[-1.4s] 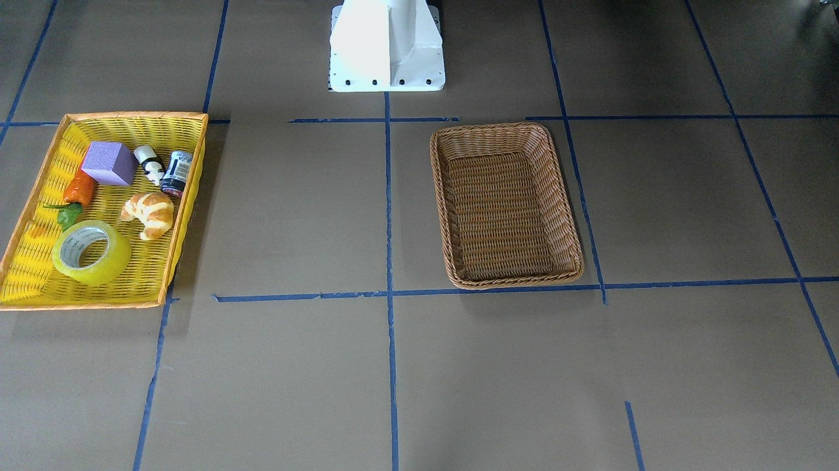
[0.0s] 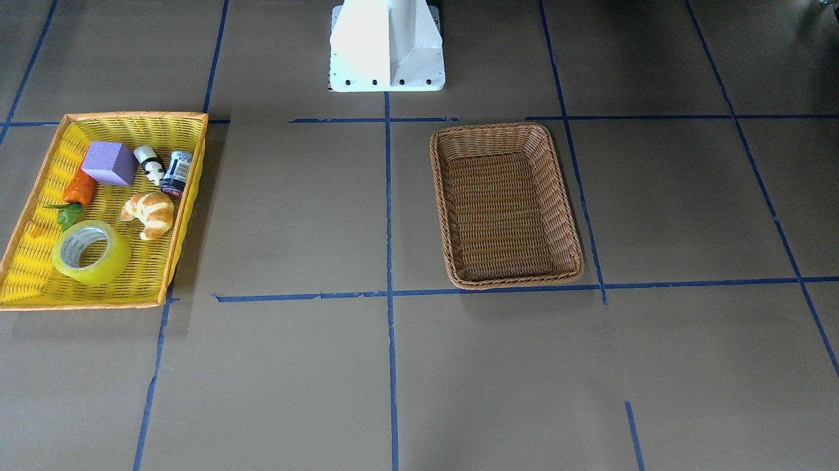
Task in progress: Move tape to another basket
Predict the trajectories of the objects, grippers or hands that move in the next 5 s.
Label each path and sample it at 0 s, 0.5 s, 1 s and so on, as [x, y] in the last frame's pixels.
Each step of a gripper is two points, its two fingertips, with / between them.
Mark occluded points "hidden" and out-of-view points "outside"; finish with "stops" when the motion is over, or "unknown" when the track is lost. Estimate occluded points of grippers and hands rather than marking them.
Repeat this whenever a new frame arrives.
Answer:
robot's right gripper: outside outside outside outside outside [27, 219]/outside [72, 232]/[19, 239] [86, 243]/[34, 249] [91, 243]/[40, 247] [96, 243]/[47, 247] [80, 248]/[60, 250]

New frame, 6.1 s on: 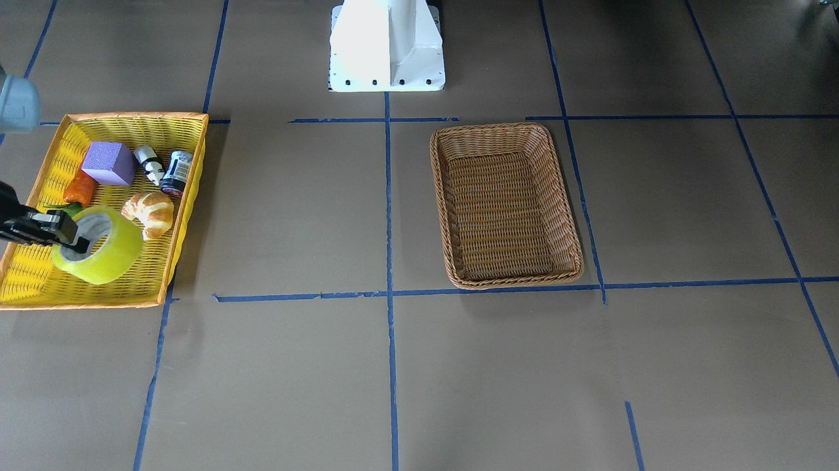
yellow tape roll: [97, 245] [193, 207] [266, 174] [322, 145] [362, 111] [368, 69] [374, 29] [381, 23] [388, 18] [395, 13] [402, 7]
robot's left gripper: outside outside/[827, 154] [742, 176]/[704, 169] [652, 167]/[622, 158] [558, 143]/[541, 127] [482, 90]/[475, 67] [461, 56]/[461, 30] [428, 32]/[427, 5] [405, 16]/outside [399, 13]/outside [398, 13]/outside
robot's right gripper: [86, 245]/[76, 246] [177, 207]/[167, 208] [268, 184]/[260, 185] [334, 160]/[327, 162] [358, 126]/[353, 130] [372, 83]/[368, 88] [376, 31]/[374, 38] [382, 25]/[380, 31] [388, 29]/[386, 35] [396, 25]/[394, 31] [405, 16]/[403, 22]

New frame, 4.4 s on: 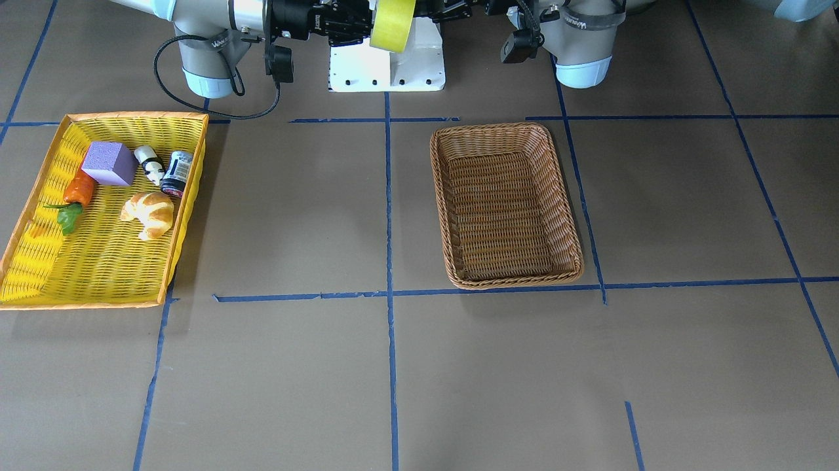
yellow tape roll: [393, 14] [401, 8] [411, 10] [424, 18] [437, 26] [453, 45] [471, 77] [489, 114] [505, 156] [506, 174] [503, 184]
robot's left gripper: [399, 13]/outside [398, 13]/outside [391, 9]/outside outside [406, 2]/[406, 2] [446, 47]/[445, 47] [459, 97]/[459, 97] [477, 141]/[477, 141] [484, 166]/[484, 166] [479, 175]/[478, 175] [486, 185]/[484, 185]
robot's right gripper: [394, 27]/[392, 33] [404, 16]/[402, 23] [405, 16]/[403, 22] [399, 1]/[393, 29] [395, 1]/[389, 32] [364, 42]/[354, 72] [316, 119]/[290, 141] [251, 198]/[213, 207] [163, 232]/[113, 241] [54, 231]/outside outside

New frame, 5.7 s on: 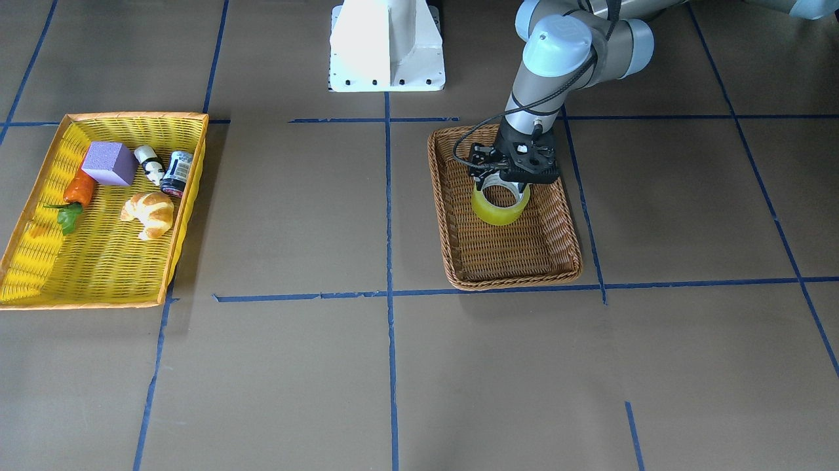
robot's left gripper: [511, 193]/[482, 191] [569, 199]/[522, 194] [682, 196]/[635, 189] [791, 182]/[745, 175] outside/[811, 174] outside/[837, 166] outside outside stops

